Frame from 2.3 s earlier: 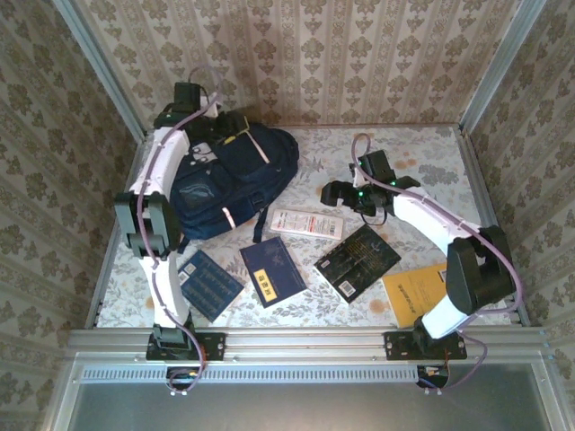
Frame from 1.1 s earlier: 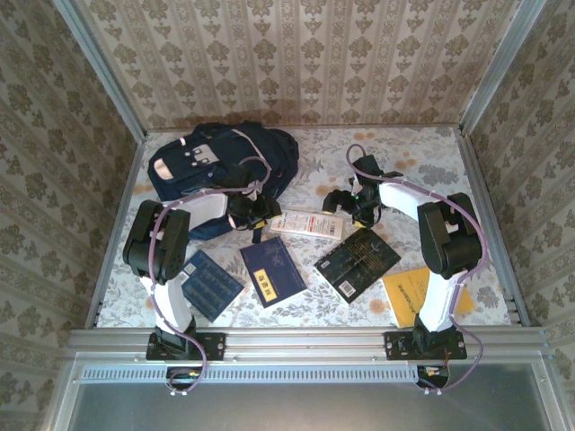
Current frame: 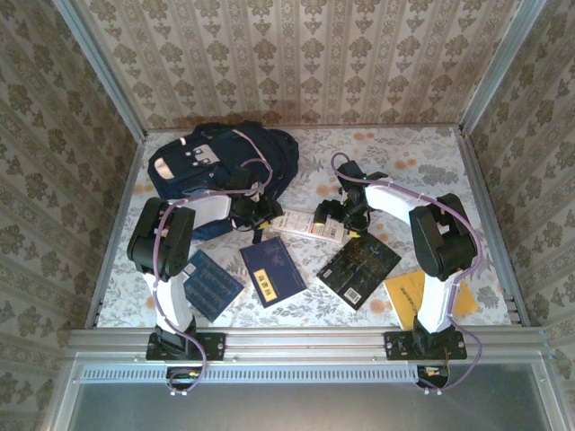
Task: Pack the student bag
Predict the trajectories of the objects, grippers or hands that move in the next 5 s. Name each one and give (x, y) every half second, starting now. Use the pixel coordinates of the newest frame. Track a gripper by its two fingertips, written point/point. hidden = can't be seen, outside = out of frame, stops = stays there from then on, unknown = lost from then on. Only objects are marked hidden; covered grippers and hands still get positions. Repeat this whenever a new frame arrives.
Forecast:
navy backpack: (225, 178) (225, 178) (225, 178) (225, 178) (225, 178) (225, 178) (225, 178) (226, 178) (244, 176) (267, 170) (271, 161)
white stationery pack: (309, 225) (309, 221) (308, 217) (308, 210) (318, 205) (335, 202) (339, 202) (339, 203) (345, 204) (350, 205) (353, 201)
robot's left gripper: (270, 223)/(281, 216) (275, 223)/(284, 217) (276, 222)/(284, 217) (277, 222)/(287, 217) (265, 195)/(279, 188) (248, 158)/(259, 149) (256, 149)/(262, 142) (259, 148)/(264, 141) (269, 141)/(270, 140) (307, 147)/(307, 147) (264, 113)/(264, 113)
robot's right gripper: (320, 224)/(348, 233) (319, 221)/(345, 232) (313, 208)/(332, 223) (318, 203)/(321, 206) (331, 188)/(332, 189) (349, 194)/(351, 195) (349, 198)/(351, 200) (348, 199)/(350, 201) (355, 196)/(357, 197) (356, 205)/(358, 206) (363, 196)/(365, 197)

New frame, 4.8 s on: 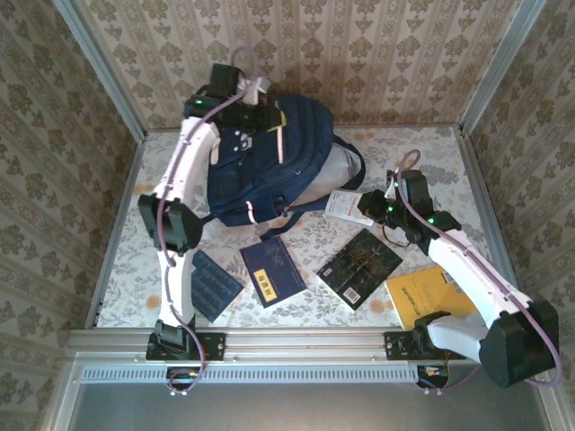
navy backpack: (275, 163) (265, 160) (268, 163) (291, 166) (296, 167) (289, 164) (271, 165) (256, 174) (250, 178) stops
white stationery pack: (351, 207) (356, 190) (331, 172) (316, 174) hidden hidden hidden hidden hidden hidden hidden
robot's left gripper: (285, 123)/(285, 123) (260, 114)/(260, 114) (273, 118)/(273, 118) (284, 118)/(284, 118) (285, 117)/(285, 117) (272, 113)/(272, 113) (247, 113)/(247, 112) (262, 136)/(275, 134) (275, 166)/(291, 166) (281, 169)/(297, 170) (283, 169)/(299, 169)
robot's right gripper: (360, 202)/(362, 203) (366, 186)/(368, 186) (341, 167)/(343, 168) (321, 166)/(322, 167) (285, 169)/(293, 176) (286, 158)/(309, 170) (338, 161)/(359, 177) (360, 208)/(391, 218) (421, 257)/(446, 284) (448, 270)/(458, 303) (452, 278)/(461, 310)

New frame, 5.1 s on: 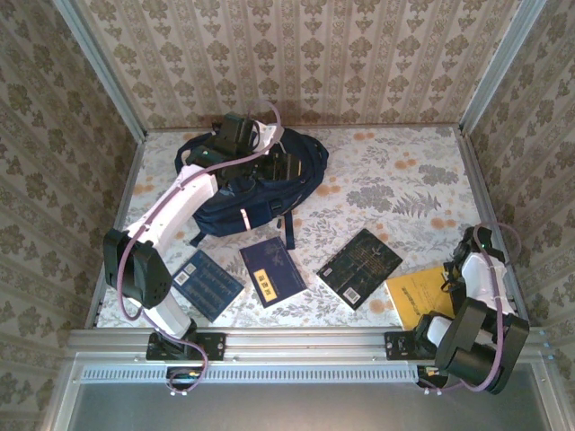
yellow book: (431, 296) (430, 296) (416, 283) (401, 276) (384, 270) (370, 268) (357, 267) (355, 264) (357, 259) (347, 251) (341, 248)
black book: (359, 268) (359, 268) (357, 267) (346, 266) (331, 264) (317, 266) (304, 268) stops
navy book with yellow label: (272, 271) (272, 271) (272, 271) (270, 271) (268, 270) (260, 271) (251, 272) stops
blue book with barcode: (207, 285) (207, 285) (207, 285) (207, 285) (207, 285) (199, 284) (190, 284) stops
robot's left gripper: (283, 169)/(299, 169) (283, 169)/(299, 169) (283, 168)/(298, 167) (282, 168)/(298, 167) (318, 196)/(333, 196) (315, 247)/(333, 246) (307, 260)/(320, 258) (307, 260)/(318, 258) (306, 255)/(323, 254) (319, 239)/(336, 236) (312, 239)/(328, 235)
robot's right gripper: (455, 280)/(462, 312) (455, 279)/(463, 312) (446, 263)/(457, 295) (398, 228)/(417, 252) (390, 243)/(412, 266) (364, 242)/(386, 260) (357, 247)/(376, 260) (356, 250)/(364, 255) (366, 248)/(367, 249) (357, 236)/(359, 237) (353, 235)/(353, 236)

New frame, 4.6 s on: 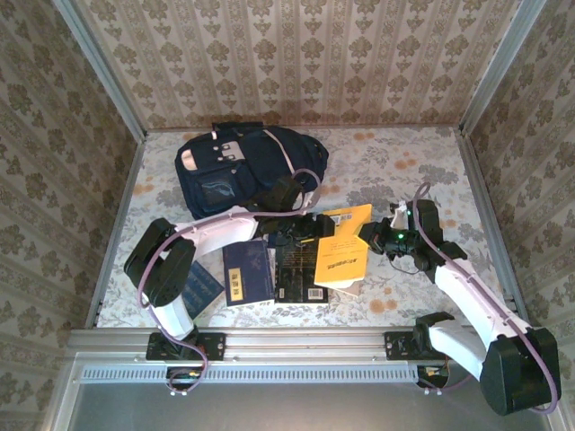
yellow book: (343, 249) (340, 248) (336, 247) (332, 247) (319, 215) (309, 196) (318, 200) (315, 204) (328, 203) (347, 201) (368, 222)
robot's left gripper: (317, 237)/(334, 234) (315, 238)/(329, 233) (326, 227)/(330, 224) (323, 227)/(325, 226) (309, 191)/(312, 191) (308, 190)/(312, 194) (320, 210)/(322, 215) (323, 217)/(324, 221) (326, 222)/(327, 226) (330, 221)/(331, 247) (270, 140)/(288, 147)
robot's right gripper: (355, 233)/(356, 235) (353, 235)/(353, 236) (355, 233)/(355, 234) (355, 234)/(364, 247) (355, 217)/(368, 230) (358, 187)/(366, 209) (343, 177)/(346, 204) (332, 192)/(336, 205) (334, 205)/(336, 209) (352, 200)/(355, 203) (381, 219)/(385, 222)

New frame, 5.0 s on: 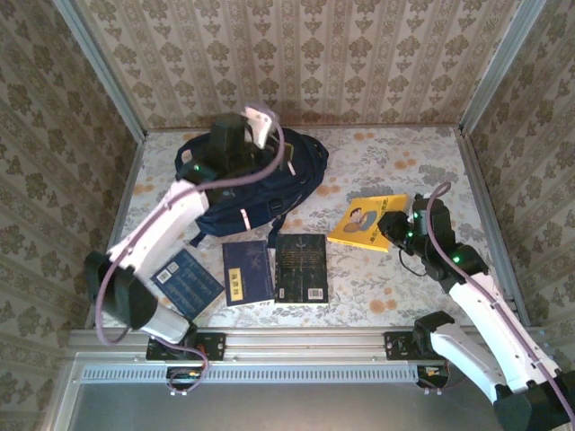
navy backpack: (250, 178) (250, 178) (250, 178) (251, 178) (252, 178) (286, 169) (302, 163) (294, 168) (293, 167) (295, 167) (298, 165)
yellow book: (368, 222) (368, 230) (368, 238) (370, 238) (373, 238) (379, 237) (376, 228) (374, 211) (383, 188) (355, 167) hidden
robot's left gripper: (270, 140)/(289, 148) (273, 160)/(280, 149) (281, 143)/(286, 134) (279, 151)/(283, 143) (288, 141)/(288, 140) (318, 137)/(318, 137) (291, 116)/(291, 116) (289, 115)/(290, 115) (291, 114)/(291, 113) (294, 115)/(294, 115) (294, 110)/(294, 109)
robot's right gripper: (381, 219)/(385, 222) (383, 234)/(387, 237) (380, 235)/(384, 238) (381, 235)/(384, 238) (385, 235)/(388, 238) (391, 237)/(395, 240) (392, 220)/(396, 222) (385, 209)/(389, 210) (417, 189)/(422, 190) (361, 161)/(365, 163) (302, 160)/(305, 162)

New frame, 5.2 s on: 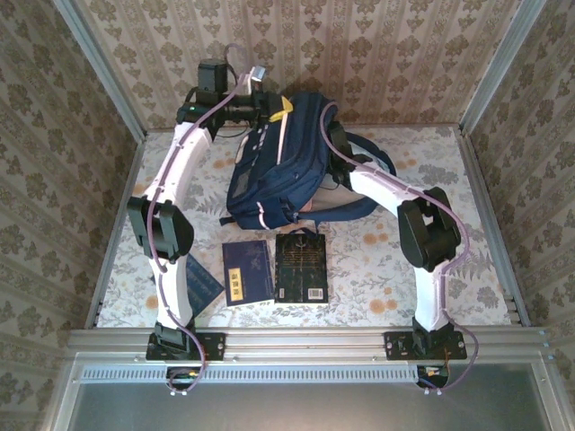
navy backpack: (298, 164) (294, 163) (298, 171) (304, 180) stops
robot's left gripper: (291, 108)/(291, 108) (282, 108)/(282, 108) (300, 120)/(301, 120) (291, 146)/(303, 139) (236, 212)/(252, 204) (263, 257)/(281, 253) (278, 262)/(295, 259) (280, 262)/(295, 258) (289, 255)/(299, 252) (292, 260)/(293, 260) (287, 261)/(287, 261)
robot's right gripper: (283, 155)/(294, 164) (305, 143)/(328, 156) (354, 174)/(381, 187) (352, 201)/(379, 208) (301, 240)/(329, 236) (313, 256)/(339, 260) (313, 260)/(333, 268) (318, 257)/(330, 265) (316, 254)/(324, 260) (316, 253)/(324, 260) (321, 252)/(341, 261)

